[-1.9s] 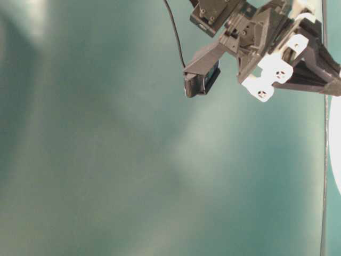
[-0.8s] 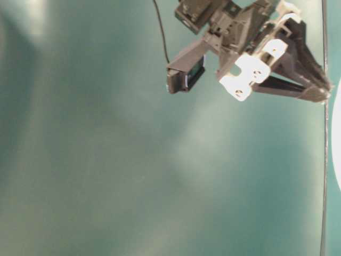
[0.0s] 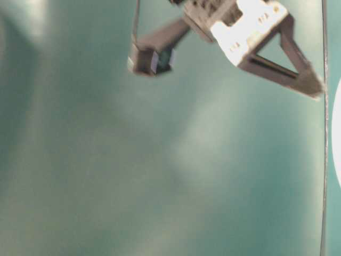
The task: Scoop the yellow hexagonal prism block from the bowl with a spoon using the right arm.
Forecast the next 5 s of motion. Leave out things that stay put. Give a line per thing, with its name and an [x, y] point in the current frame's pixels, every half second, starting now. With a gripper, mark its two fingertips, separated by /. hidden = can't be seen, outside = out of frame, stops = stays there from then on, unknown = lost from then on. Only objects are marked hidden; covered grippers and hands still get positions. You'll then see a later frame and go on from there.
robot's right gripper: [323, 103]/[320, 91] [293, 23]/[293, 41] outside outside outside outside outside outside outside outside outside

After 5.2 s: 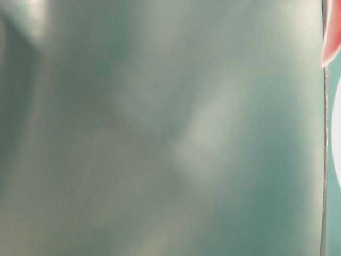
red plastic spoon: [332, 29] [297, 56] [311, 77] [323, 72] [330, 63] hidden hidden hidden hidden [338, 112] [302, 128]
robot's right gripper: outside [274, 13]/[274, 22] [281, 52]/[279, 57] [307, 64]/[303, 69] [339, 55]/[332, 61] outside outside/[332, 118] [338, 125]/[329, 123] [340, 125]/[331, 122] [338, 121]/[328, 119] [302, 108]/[294, 107]

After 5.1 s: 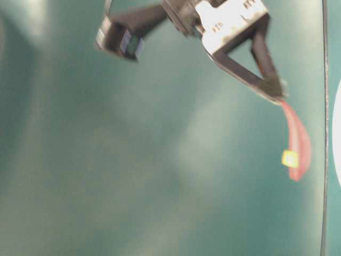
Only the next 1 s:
red plastic spoon: [294, 132] [261, 115] [259, 116]
yellow hexagonal block: [290, 159] [257, 135] [254, 136]
robot's right gripper: [287, 104]/[280, 103] [246, 81]/[244, 82] [244, 82]/[242, 83]

